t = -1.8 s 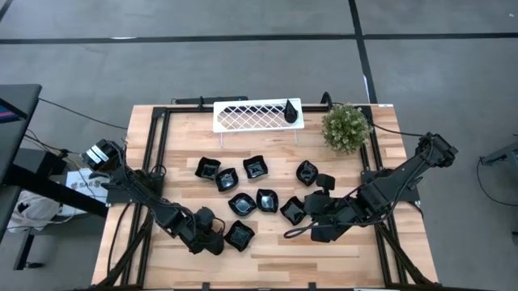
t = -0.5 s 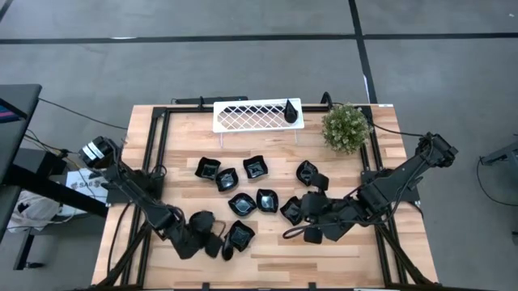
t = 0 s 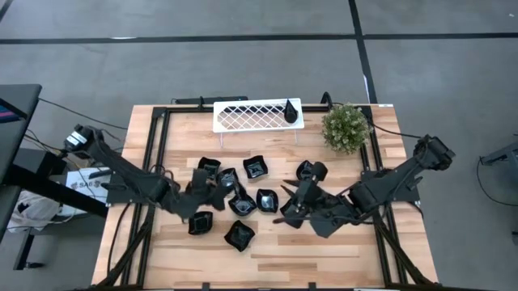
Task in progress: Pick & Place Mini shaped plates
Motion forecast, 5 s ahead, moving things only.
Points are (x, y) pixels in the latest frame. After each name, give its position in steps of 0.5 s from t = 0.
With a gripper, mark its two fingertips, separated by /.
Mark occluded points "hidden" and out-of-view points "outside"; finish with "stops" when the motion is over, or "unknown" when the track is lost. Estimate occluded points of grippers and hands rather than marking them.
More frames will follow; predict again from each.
black teardrop mini plate: (240, 188) (243, 184) (243, 185) (242, 187) (241, 190) (238, 191) (236, 193) (234, 196) (233, 199) stops
robot's left gripper: (234, 186)/(234, 186) (237, 179)/(237, 179) (241, 186)/(241, 186) (241, 189)/(241, 189) (238, 187)/(238, 187) (235, 186)/(235, 186) (232, 190)/(232, 190) (229, 190)/(229, 190) (228, 191)/(229, 191) stops
robot's right gripper: (282, 181)/(284, 177) (266, 194)/(268, 189) (258, 191)/(260, 187) (250, 184)/(253, 181) (251, 183)/(258, 176) (244, 185)/(251, 180) (241, 191)/(247, 186) (239, 192)/(245, 187) (238, 188)/(244, 184) (235, 192)/(240, 188) (234, 191)/(239, 188)

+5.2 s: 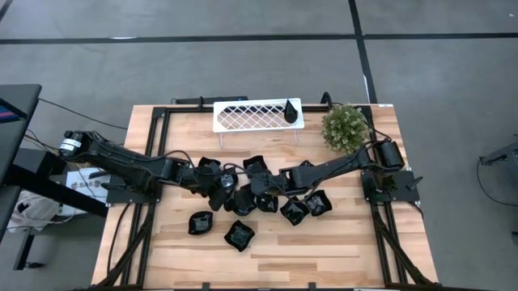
black teardrop mini plate: (231, 201) (230, 202) (230, 202) (230, 202) (230, 202) (227, 205) (221, 215) (219, 221) stops
robot's left gripper: (228, 195)/(228, 195) (228, 195)/(228, 195) (228, 195)/(228, 195) (227, 195)/(227, 195) (227, 195)/(228, 195) (228, 195)/(228, 196) (228, 195)/(229, 197) (218, 203)/(219, 205) (212, 207)/(213, 210) (213, 207)/(215, 211) (215, 210)/(218, 213)
robot's right gripper: (234, 193)/(239, 190) (233, 199)/(238, 194) (230, 197)/(235, 193) (231, 197)/(235, 194) (232, 196)/(234, 194) (231, 196)/(233, 194) (232, 196)/(232, 195) (233, 199)/(235, 198) (239, 199)/(240, 198) (243, 200)/(243, 199) (243, 202)/(244, 201)

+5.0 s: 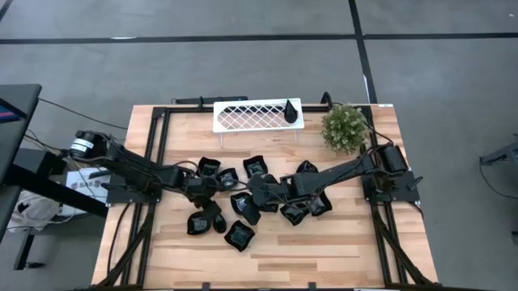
black teardrop mini plate: (219, 222) (216, 223) (217, 222) (220, 215) (227, 187) (239, 171) stops
robot's left gripper: (215, 210)/(218, 213) (217, 212)/(218, 214) (219, 211)/(219, 211) (222, 207)/(222, 208) (223, 174)/(223, 174) (232, 162)/(232, 162) stops
robot's right gripper: (243, 202)/(244, 201) (243, 202)/(244, 201) (243, 202)/(244, 201) (243, 202)/(244, 201) (245, 174)/(245, 174) (243, 170)/(246, 165) (242, 171)/(245, 164) (240, 169)/(244, 162) (239, 165)/(242, 159) (239, 163)/(240, 161) (239, 162)/(240, 162)

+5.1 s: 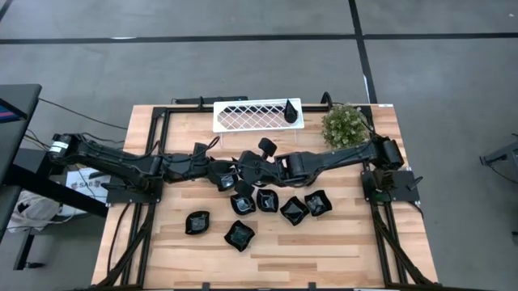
black teardrop mini plate: (238, 173) (238, 174) (241, 169) (255, 158) (274, 131) (288, 112) stops
robot's left gripper: (234, 163)/(234, 163) (234, 165)/(235, 166) (234, 169)/(235, 171) (221, 162)/(221, 166) (208, 165)/(207, 171) (198, 136)/(200, 142) (196, 126)/(199, 131) (196, 126)/(199, 131) (197, 128)/(199, 133) (197, 128)/(199, 133) (204, 142)/(207, 145)
robot's right gripper: (239, 162)/(240, 162) (239, 162)/(239, 162) (241, 160)/(241, 160) (257, 144)/(257, 144) (282, 115)/(282, 115) (290, 100)/(290, 100) (291, 100)/(291, 100) (292, 104)/(292, 104) stops

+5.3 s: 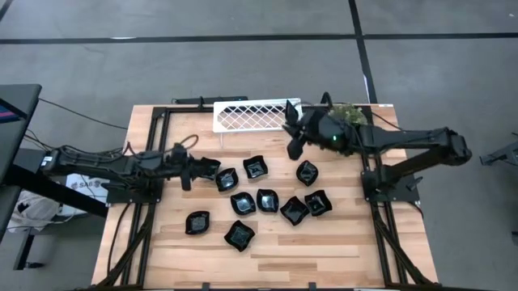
black leaf-shaped mini plate: (197, 222) (197, 222) (197, 222) (197, 222) (197, 222) (197, 223) (197, 225) (197, 229) (195, 231) (201, 226) (213, 200)
robot's left gripper: (211, 165)/(212, 168) (207, 193)/(206, 197) (197, 227)/(196, 232) (182, 245)/(182, 249) (196, 232)/(196, 237) (203, 212)/(203, 217) (197, 215)/(197, 220) (195, 218)/(195, 222) (195, 220)/(195, 220) (199, 221)/(199, 221) (211, 190)/(211, 190)
robot's right gripper: (282, 125)/(285, 122) (272, 175)/(274, 172) (265, 212)/(267, 209) (258, 220)/(260, 217) (257, 227)/(259, 224) stops

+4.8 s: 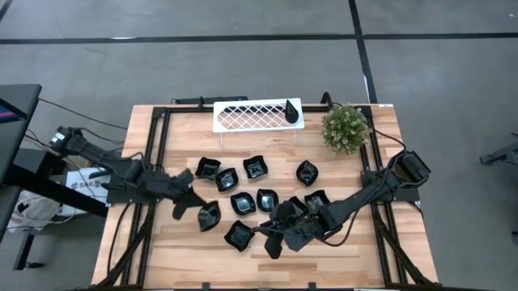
black leaf-shaped mini plate: (209, 216) (220, 175) (226, 124) (227, 114) stops
robot's left gripper: (207, 203)/(207, 203) (212, 163)/(212, 163) (216, 117)/(216, 117) (218, 108)/(218, 108) (217, 109)/(217, 109) (216, 108)/(218, 109) (208, 110)/(211, 112) (213, 150)/(214, 153) (214, 177)/(215, 181) (223, 187)/(223, 192) (234, 195)/(232, 199)
robot's right gripper: (257, 228)/(259, 224) (257, 207)/(258, 204) (262, 156)/(263, 152) (270, 145)/(271, 142) (270, 146)/(271, 143) (270, 146)/(271, 143) (271, 145)/(273, 141) (267, 166)/(269, 162) (271, 173)/(273, 170) (271, 189)/(274, 186) (278, 189)/(280, 186)

